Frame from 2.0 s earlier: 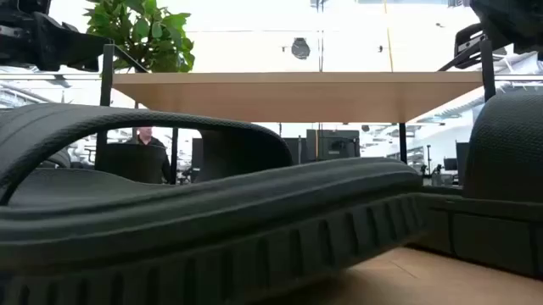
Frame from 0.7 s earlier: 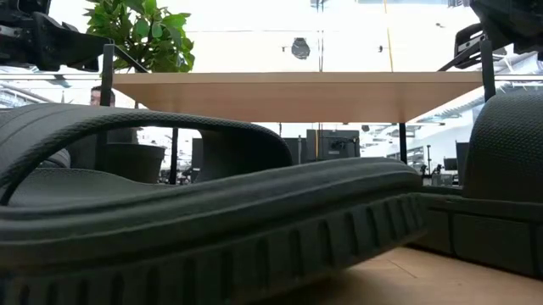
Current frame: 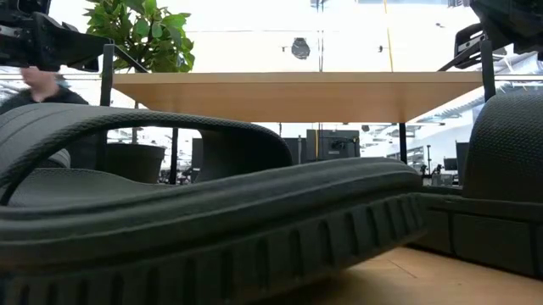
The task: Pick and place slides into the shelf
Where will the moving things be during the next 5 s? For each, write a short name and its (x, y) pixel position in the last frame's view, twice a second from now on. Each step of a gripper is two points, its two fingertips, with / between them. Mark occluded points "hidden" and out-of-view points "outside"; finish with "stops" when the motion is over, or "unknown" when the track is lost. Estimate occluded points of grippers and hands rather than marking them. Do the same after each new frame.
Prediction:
robot's left gripper: (111, 45)/(111, 45) (111, 45)/(111, 45) (111, 46)/(111, 45) (111, 45)/(111, 45) (111, 40)/(111, 40) (111, 17)/(111, 17) outside (128, 35)/(128, 35) (127, 32)/(127, 32) (127, 28)/(127, 28) (127, 28)/(127, 28)
robot's right gripper: (473, 2)/(473, 2) (473, 2)/(473, 2) (473, 2)/(473, 2) (473, 2)/(473, 2) (473, 2)/(473, 2) (441, 22)/(441, 22) (425, 21)/(421, 26) (461, 12)/(451, 24) (521, 57)/(507, 76) outside outside

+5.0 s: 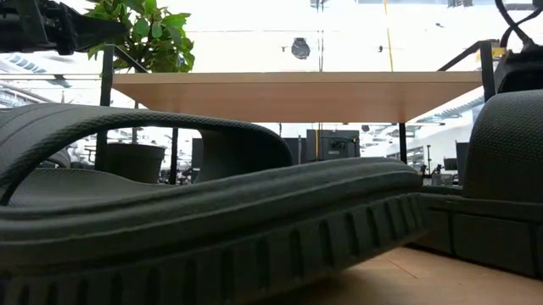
black slide sandal: hidden hidden hidden hidden (528, 61) hidden (375, 1) (376, 21) (382, 47) (396, 51) (398, 54)
robot's left gripper: (127, 28)/(127, 28) (127, 29)/(127, 29) (127, 29)/(127, 29) (127, 29)/(127, 29) (127, 29)/(127, 29) (127, 30)/(127, 30) (127, 30)/(127, 30) (128, 39)/(128, 39) stops
robot's right gripper: outside outside outside outside outside outside outside (374, 10)/(374, 10) (403, 41)/(402, 42) (413, 50)/(413, 52) (410, 65)/(403, 80)

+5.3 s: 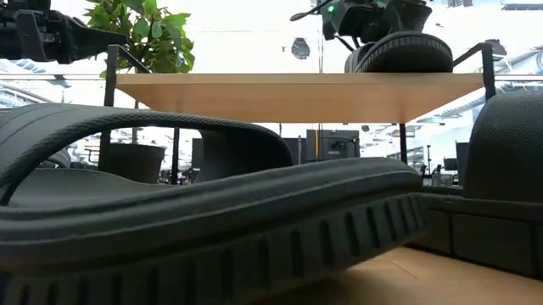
black slide sandal: (400, 55) (391, 64) stops
robot's right gripper: (409, 62)/(393, 85) (397, 61)/(378, 84) (396, 54)/(376, 74) (372, 58)/(371, 59) (388, 64)/(388, 64) (369, 100)/(369, 100) (384, 113)/(384, 113) (383, 118)/(383, 118) (386, 121)/(386, 121) (384, 120)/(384, 120) (400, 48)/(400, 48)

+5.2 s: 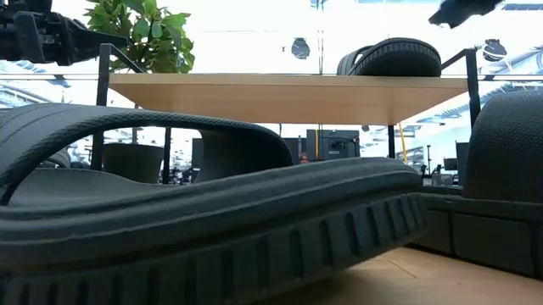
robot's left gripper: (128, 43)/(128, 43) (131, 52)/(131, 52) (131, 51)/(131, 51) (132, 52)/(132, 52) (131, 42)/(131, 42) outside (97, 51)/(97, 51) (54, 105)/(54, 105) (21, 144)/(20, 136) (42, 150)/(33, 125) (35, 155)/(26, 130)
robot's right gripper: (429, 22)/(429, 22) (471, 14)/(471, 14) (421, 2)/(421, 2) outside outside outside outside outside outside stops

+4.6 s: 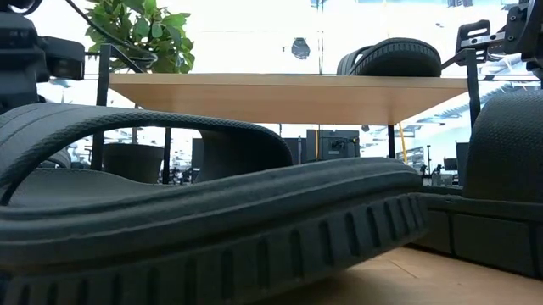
black slide sandal: (41, 164) (40, 162) (38, 161) (21, 115) (23, 37) hidden hidden (222, 14) (218, 31) (201, 43) (207, 50)
robot's left gripper: (47, 151)/(39, 128) (37, 155)/(30, 131) (26, 178)/(9, 153) outside outside outside outside outside outside (201, 26)/(201, 26) (207, 35)/(207, 35)

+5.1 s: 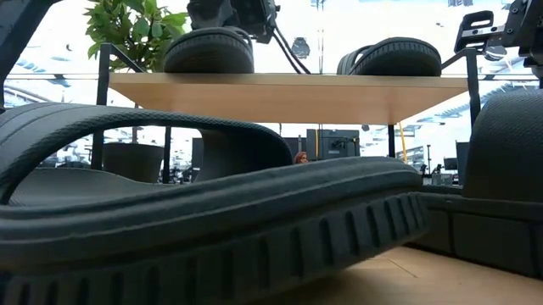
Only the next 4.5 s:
robot's left gripper: (212, 36)/(212, 36) (214, 59)/(213, 58) (223, 79)/(215, 57) (230, 64)/(213, 25) outside outside outside outside (44, 27)/(44, 27) (53, 58)/(53, 58)
robot's right gripper: outside outside outside outside outside outside outside outside (482, 3)/(482, 3) (483, 13)/(483, 13)

